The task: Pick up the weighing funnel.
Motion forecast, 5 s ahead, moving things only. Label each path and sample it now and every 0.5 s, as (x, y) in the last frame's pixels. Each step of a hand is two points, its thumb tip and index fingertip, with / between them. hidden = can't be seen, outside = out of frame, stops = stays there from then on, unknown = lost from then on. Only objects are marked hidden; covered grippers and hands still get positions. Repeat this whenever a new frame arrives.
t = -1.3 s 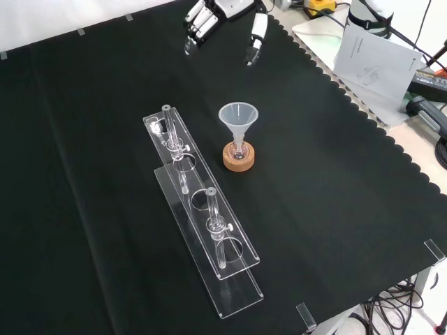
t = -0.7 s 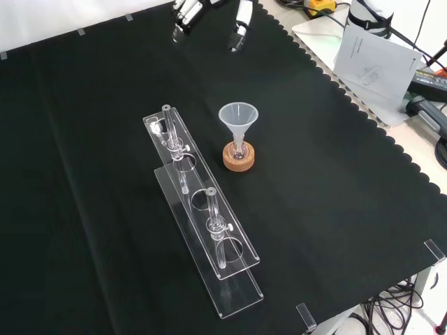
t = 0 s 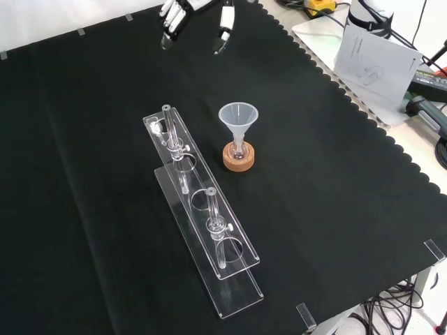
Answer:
white and black robot hand: (216, 53)/(165, 48) (209, 69)/(159, 68) (201, 92)/(152, 91) (191, 104)/(144, 104) (184, 109)/(139, 109) (181, 114)/(136, 114) (180, 119)/(135, 120) (178, 122)/(137, 124) (175, 123)/(140, 126) (172, 125)/(143, 128) (171, 125)/(144, 127)

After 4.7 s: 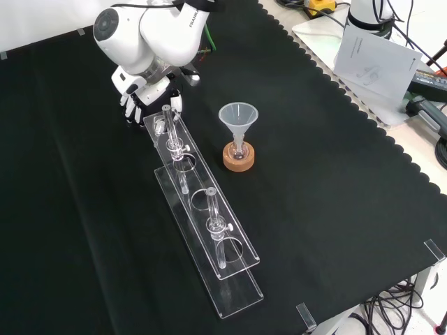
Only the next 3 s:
small glass weighing funnel with white contents: (159, 128) (159, 126) (158, 124) (157, 121) (158, 112) (159, 101) (161, 88)
white and black robot hand: (171, 126)/(144, 129) (171, 124)/(144, 126) (170, 122)/(144, 123) (170, 120)/(145, 120) (171, 112)/(145, 110) (171, 102)/(147, 98) (172, 90)/(148, 84)

